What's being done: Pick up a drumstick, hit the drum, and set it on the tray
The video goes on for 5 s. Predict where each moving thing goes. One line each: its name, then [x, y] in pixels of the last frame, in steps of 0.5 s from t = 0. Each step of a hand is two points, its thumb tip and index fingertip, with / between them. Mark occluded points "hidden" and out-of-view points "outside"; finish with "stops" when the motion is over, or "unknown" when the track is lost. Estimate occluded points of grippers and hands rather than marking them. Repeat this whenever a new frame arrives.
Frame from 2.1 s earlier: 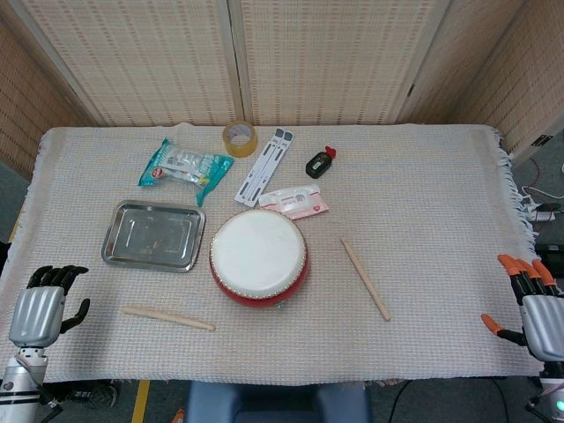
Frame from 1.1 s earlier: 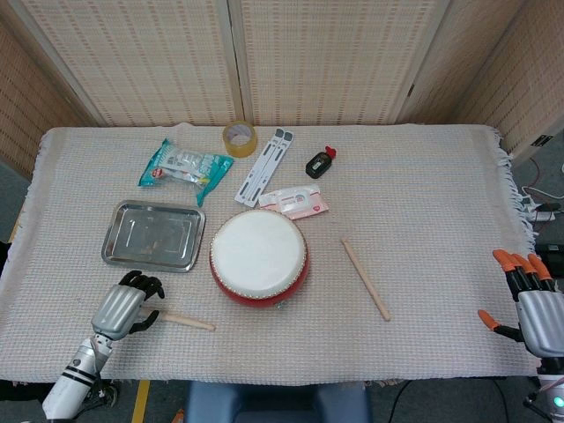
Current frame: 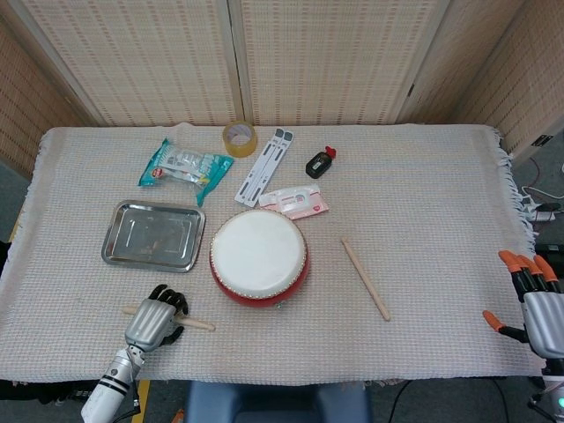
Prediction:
wooden drumstick: [168, 318] [168, 318] [168, 317] [168, 310] [166, 299] [169, 297] [169, 296] [166, 294] [164, 290] [157, 291] [154, 296]
left robot hand: [182, 328]/[186, 313] [183, 325]/[187, 315] [183, 322]/[186, 314] [181, 313]/[182, 301] [167, 297]/[174, 269] [167, 294]/[179, 270] [165, 292]/[179, 275] [164, 290]/[176, 284] [161, 289]/[175, 288] [162, 292]/[174, 294] [168, 298]/[177, 306]

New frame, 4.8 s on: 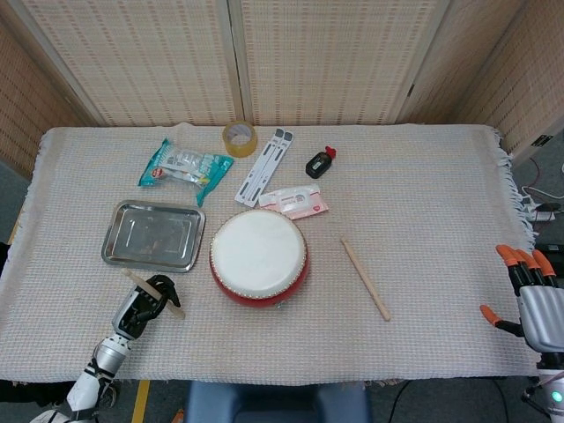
wooden drumstick: [154, 294] [153, 299] [158, 299] [160, 299] [163, 301] [165, 302] stops
left robot hand: [166, 296]/[176, 302] [172, 301]/[179, 313] [181, 307]/[184, 315] [187, 309]/[186, 317] [192, 314]/[187, 317] [197, 318]/[188, 318] [200, 321]/[188, 318] [202, 324]/[189, 320] [203, 325]/[189, 320] [194, 309]/[186, 317] [191, 308]/[184, 316]

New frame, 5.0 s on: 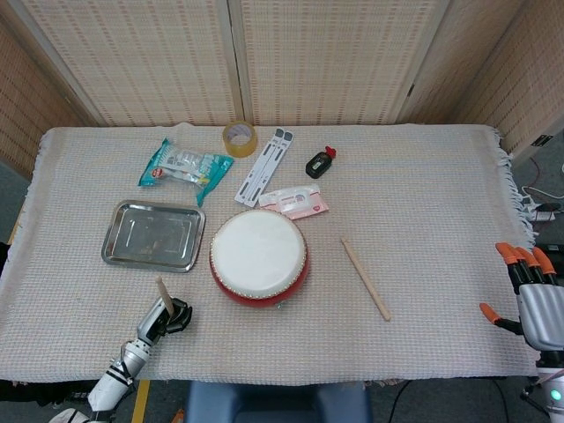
wooden drumstick: [168, 303] [159, 297] [181, 260] [197, 244] [203, 238] [203, 231] [202, 233] [201, 229] [208, 236] [211, 239] [208, 232]
left robot hand: [191, 308]/[184, 316] [182, 296]/[175, 302] [181, 263]/[178, 258] [184, 248]/[184, 236] [188, 244]/[189, 231] [189, 240]/[190, 226] [186, 240]/[189, 227] [187, 237]/[188, 223] [191, 242]/[193, 228] [193, 243]/[195, 230] [190, 238]/[193, 225]
right robot hand: [482, 305]/[498, 244] [484, 303]/[498, 242] [481, 294]/[491, 233] [479, 290]/[488, 229] [480, 291]/[490, 230] [482, 292]/[493, 231] [481, 293]/[492, 231] [473, 298]/[482, 237] [470, 301]/[477, 241] stops

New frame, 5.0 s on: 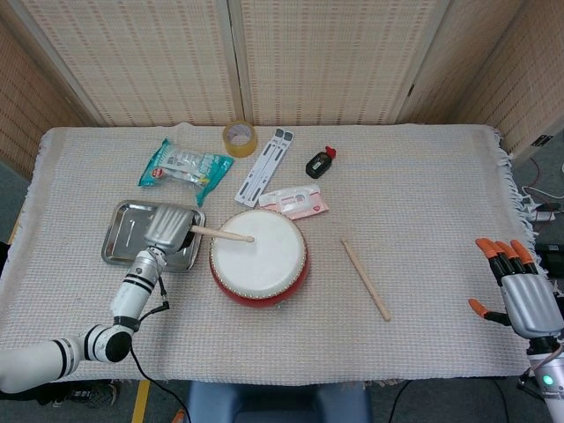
wooden drumstick: [208, 232] [207, 241] [204, 228] [199, 225] [201, 236] [199, 238] [179, 216] [167, 211] [171, 217] [173, 222] [173, 226]
left robot hand: [190, 238]/[193, 225] [189, 245]/[192, 232] [189, 237]/[190, 223] [185, 234]/[186, 220] [184, 241]/[187, 228] [182, 244]/[185, 230] [171, 226]/[169, 212] [160, 220]/[157, 207] [162, 226]/[161, 213] [163, 230]/[161, 212] [161, 234]/[160, 193]

